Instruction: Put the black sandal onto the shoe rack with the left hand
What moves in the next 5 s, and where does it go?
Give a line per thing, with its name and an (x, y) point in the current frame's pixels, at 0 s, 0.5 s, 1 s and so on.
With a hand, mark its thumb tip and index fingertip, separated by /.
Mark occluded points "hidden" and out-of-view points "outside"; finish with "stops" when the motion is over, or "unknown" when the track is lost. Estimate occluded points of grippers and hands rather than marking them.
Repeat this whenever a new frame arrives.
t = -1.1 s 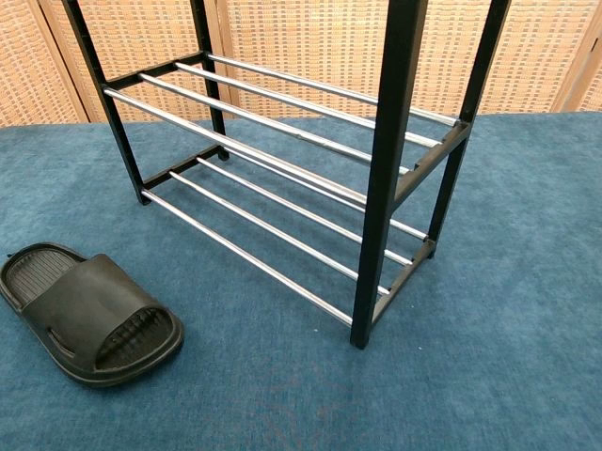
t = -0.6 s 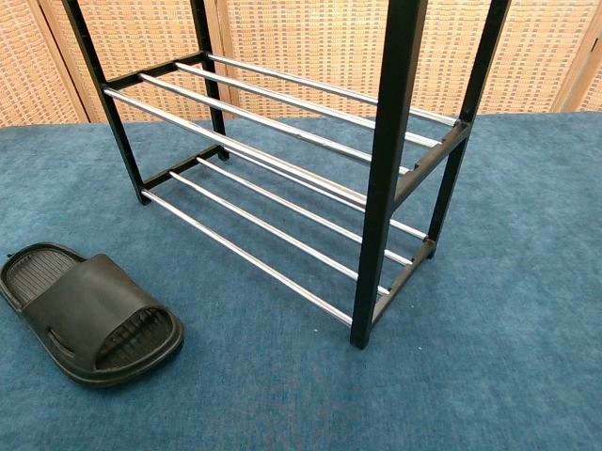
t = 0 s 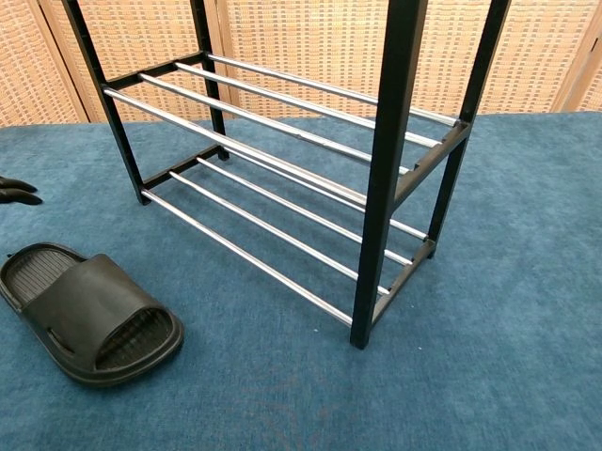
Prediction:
black sandal: (89, 313) (89, 313) (99, 313) (81, 292) (22, 202) (14, 114) (69, 81) (138, 74) (146, 68) (166, 70) (185, 69)
left robot hand: (0, 277)/(42, 201) (3, 317)/(104, 238) (34, 331)/(124, 265) (18, 312)/(97, 241) outside outside outside (99, 116)/(116, 38) (121, 102)/(126, 35) (147, 98)/(143, 41) (163, 94)/(160, 36)

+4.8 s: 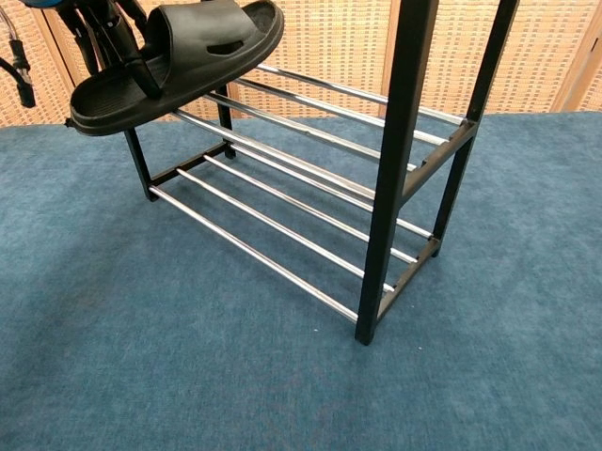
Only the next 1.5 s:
black sandal: (177, 68) (196, 71) stops
left robot hand: (158, 95)/(154, 39) (171, 92)/(169, 30) (159, 87)/(164, 18) (103, 84)/(96, 4)

